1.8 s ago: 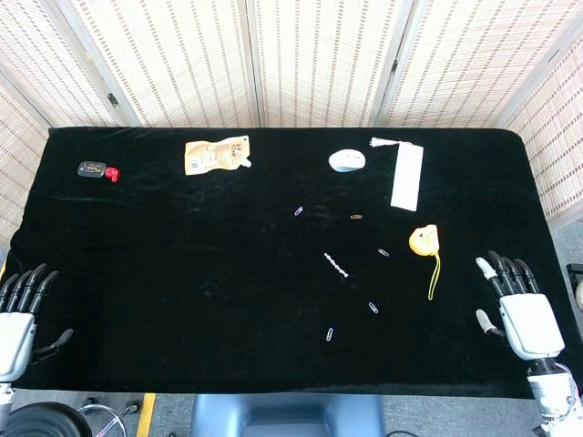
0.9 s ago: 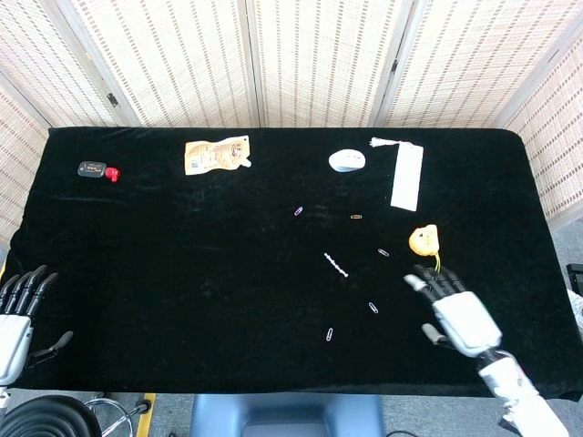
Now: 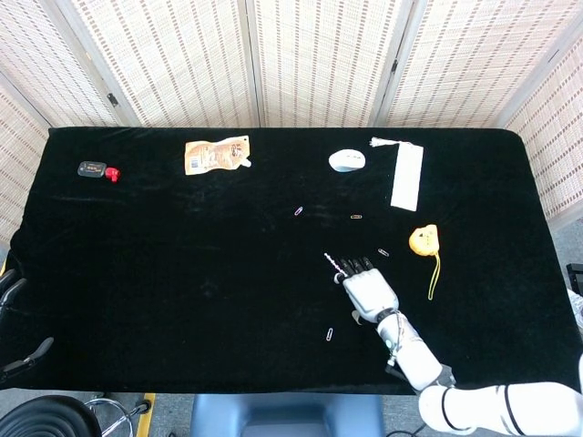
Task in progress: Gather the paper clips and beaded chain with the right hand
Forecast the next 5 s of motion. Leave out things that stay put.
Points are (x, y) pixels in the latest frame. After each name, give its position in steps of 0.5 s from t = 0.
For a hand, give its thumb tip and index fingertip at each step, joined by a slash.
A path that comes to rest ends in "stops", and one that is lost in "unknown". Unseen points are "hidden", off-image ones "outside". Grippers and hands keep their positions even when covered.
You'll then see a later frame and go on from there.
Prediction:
left robot hand: (52, 340)/(25, 280) (46, 341)/(16, 282) (48, 341)/(20, 281) (49, 340)/(22, 280) (52, 340)/(25, 280) (46, 340)/(17, 279) (44, 341)/(16, 280) (40, 337)/(14, 280) (35, 335)/(10, 280) (29, 333)/(3, 280) (30, 334)/(3, 280)
right robot hand: (354, 313)/(336, 279) (353, 308)/(337, 276) (356, 304)/(343, 274) (365, 293)/(353, 261) (355, 287)/(342, 259) (340, 276)/(330, 255) (335, 271)/(327, 254) (332, 270)/(325, 255) (328, 268)/(323, 257) (327, 268)/(324, 260) (328, 269)/(325, 263)

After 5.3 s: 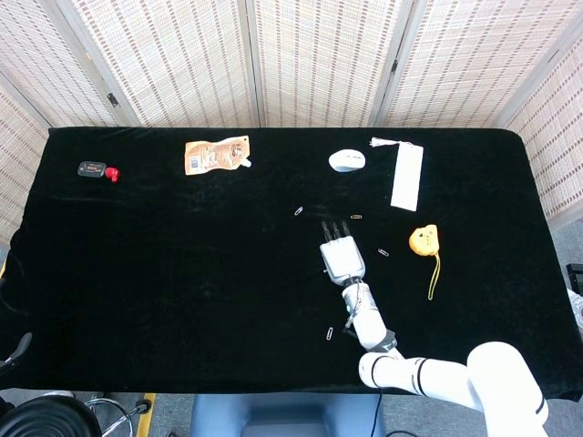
silver beaded chain: (339, 268) (338, 266) (334, 267) (336, 278) (358, 302) (372, 311) (374, 310) (371, 310) (366, 312) (351, 323) (328, 332)
paper clip: hidden hidden hidden hidden (373, 308) (376, 310) (380, 309) (377, 308) (373, 310) (358, 320) (335, 330)
left robot hand: (30, 334)/(4, 280) (29, 334)/(3, 280) (32, 334)/(6, 280) (36, 333)/(12, 279) (41, 332)/(19, 279) (40, 332)/(19, 279) (41, 332)/(19, 279) (41, 332)/(18, 279) (39, 332)/(17, 279) stops
right robot hand: (328, 269)/(325, 263) (328, 269)/(325, 262) (323, 270)/(325, 265) (323, 282)/(329, 277) (345, 303)/(353, 301) (357, 307)/(369, 310) (359, 304)/(372, 309) (356, 303)/(369, 308) (351, 306)/(364, 310) (335, 319)/(349, 324) (313, 329)/(327, 333)

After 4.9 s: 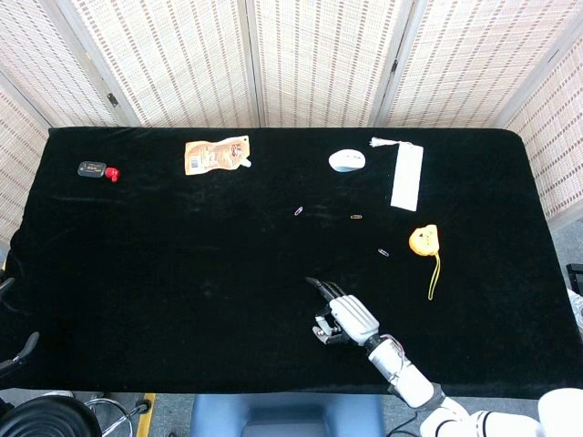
silver beaded chain: (330, 331) (323, 333) (332, 320) (355, 286) (362, 261) (368, 249) (371, 246) (373, 247) (383, 255) (435, 303) (448, 310)
paper clip: (337, 329) (330, 331) (339, 319) (361, 285) (367, 261) hidden hidden hidden (390, 254) hidden hidden
paper clip: (330, 334) (330, 333) (339, 321) (361, 286) (368, 262) (371, 254) (375, 253) (376, 253) (390, 256) hidden hidden
left robot hand: (37, 333)/(14, 280) (35, 332)/(10, 278) (34, 332)/(9, 277) (38, 330)/(15, 276) (39, 325)/(16, 272) (38, 323)/(15, 269) (37, 322)/(15, 268) (38, 321)/(16, 268) (45, 322)/(24, 269) (51, 325)/(33, 270) (56, 324)/(40, 270)
right robot hand: (314, 329)/(329, 332) (309, 330)/(322, 334) (317, 316)/(331, 321) (340, 279)/(353, 285) (348, 253)/(359, 259) (354, 241)/(365, 246) (358, 237)/(369, 242) (360, 238)/(371, 243) (368, 247)/(380, 253) (423, 297)/(435, 303) (436, 305)/(447, 312)

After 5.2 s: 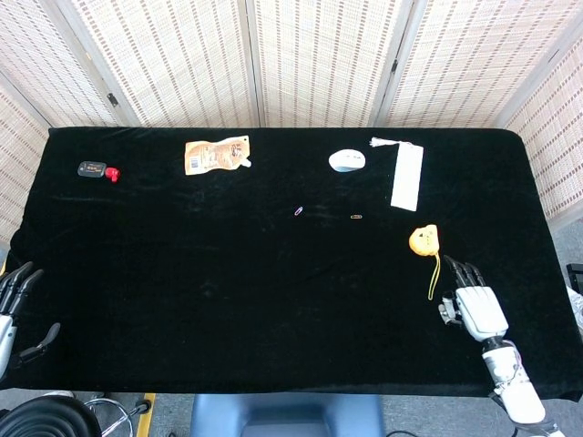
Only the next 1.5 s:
silver beaded chain: (453, 312) (443, 303) (442, 298) (442, 298)
left robot hand: (58, 324)/(43, 270) (59, 325)/(44, 270) (61, 324)/(48, 271) (68, 327)/(56, 274)
right robot hand: (441, 308)/(452, 315) (449, 321)/(441, 273) (471, 329)/(466, 273) (486, 341)/(488, 285)

